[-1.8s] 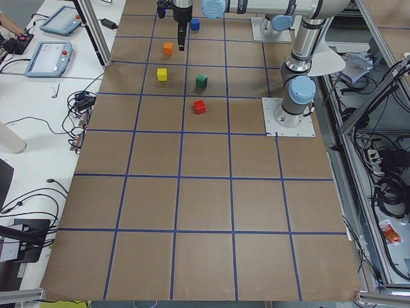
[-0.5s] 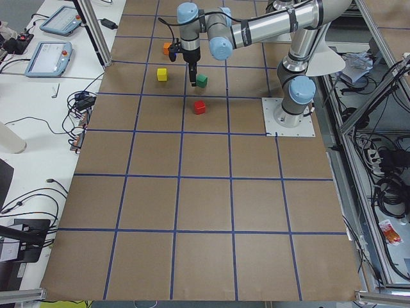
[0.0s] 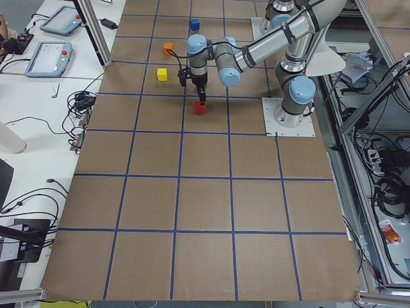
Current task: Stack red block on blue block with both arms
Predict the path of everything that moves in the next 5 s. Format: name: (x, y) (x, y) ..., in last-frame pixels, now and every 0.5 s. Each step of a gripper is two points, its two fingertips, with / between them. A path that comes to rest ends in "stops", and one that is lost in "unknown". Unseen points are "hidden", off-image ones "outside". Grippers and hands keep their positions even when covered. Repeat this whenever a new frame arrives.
red block: (199, 107) (198, 106) (196, 106) (194, 100) (191, 80) (187, 59) stops
robot's left gripper: (203, 104)/(200, 92) (205, 112)/(200, 100) (204, 113)/(199, 102) (194, 105)/(192, 98) (185, 72)/(186, 65) (188, 58)/(188, 51) (189, 63)/(189, 57) (186, 64)/(187, 54) (178, 59)/(180, 48) (185, 50)/(186, 38) (189, 43)/(189, 30)
robot's right gripper: outside outside outside outside outside outside outside outside (196, 6)/outside (187, 20)/(188, 12) (181, 38)/(182, 31)

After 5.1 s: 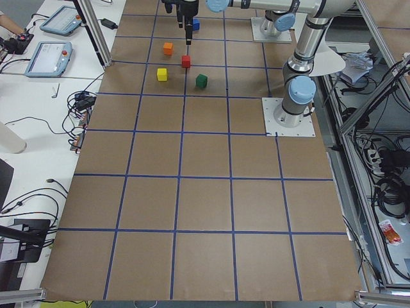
red block: (186, 62) (186, 62) (186, 62) (185, 60) (184, 55) (182, 42) (183, 21) (188, 12) (192, 12) hidden hidden
robot's right gripper: (181, 41)/(182, 33) (183, 54)/(184, 46) (185, 62)/(186, 54) (186, 66)/(186, 58) (184, 64)/(185, 59) (180, 44)/(181, 38) (180, 21)/(181, 16) (188, 15)/(187, 11) (193, 16)/(191, 12) (194, 19)/(192, 15) (195, 21)/(193, 17)

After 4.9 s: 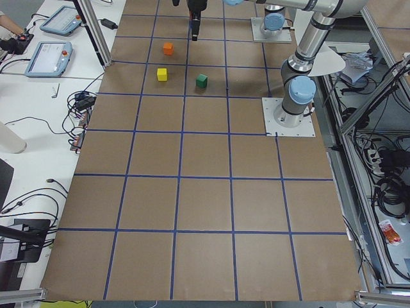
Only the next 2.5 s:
robot's right gripper: (195, 21)/(193, 17) (195, 21)/(194, 17) (195, 21)/(194, 17) (196, 21)/(193, 15) (192, 14)/(190, 7) outside

